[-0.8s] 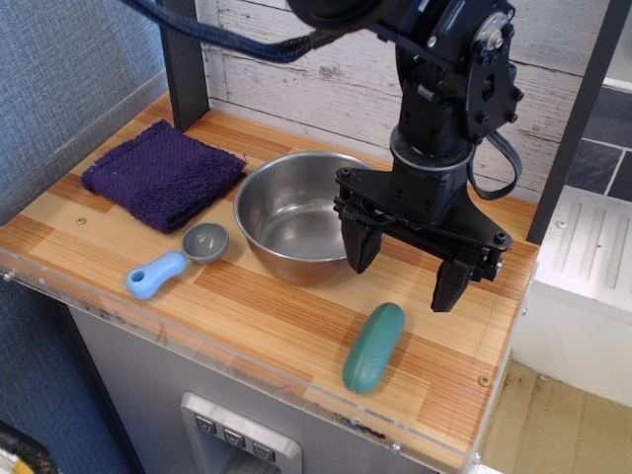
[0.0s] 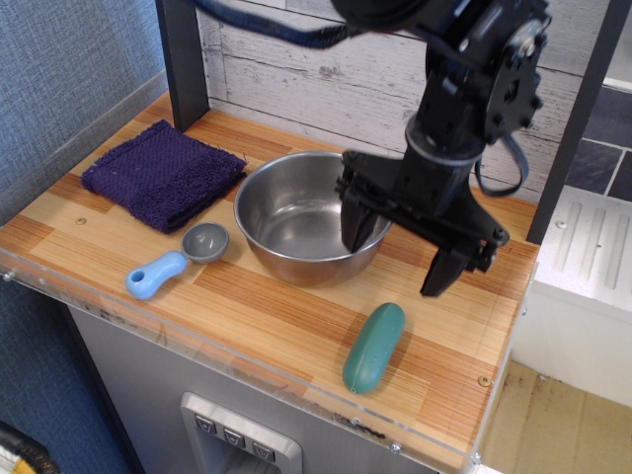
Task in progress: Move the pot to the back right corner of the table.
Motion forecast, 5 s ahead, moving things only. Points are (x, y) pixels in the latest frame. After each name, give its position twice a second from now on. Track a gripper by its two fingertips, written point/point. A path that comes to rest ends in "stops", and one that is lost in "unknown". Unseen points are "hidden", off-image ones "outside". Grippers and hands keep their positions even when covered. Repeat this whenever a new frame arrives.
stainless steel pot: (314, 218) (314, 218) (314, 218) (314, 218) (304, 216) (298, 197) (334, 173) (404, 180) (441, 192) (451, 199) (451, 199)
black robot gripper: (352, 251)/(429, 295) (349, 241)/(422, 284) (347, 231)/(416, 273) (337, 255)/(401, 293) (341, 257)/(374, 282) (347, 234)/(363, 253) (384, 212)/(397, 233) (448, 228)/(459, 248) (476, 239)/(486, 259) (480, 237)/(496, 260) (472, 211)/(506, 250)

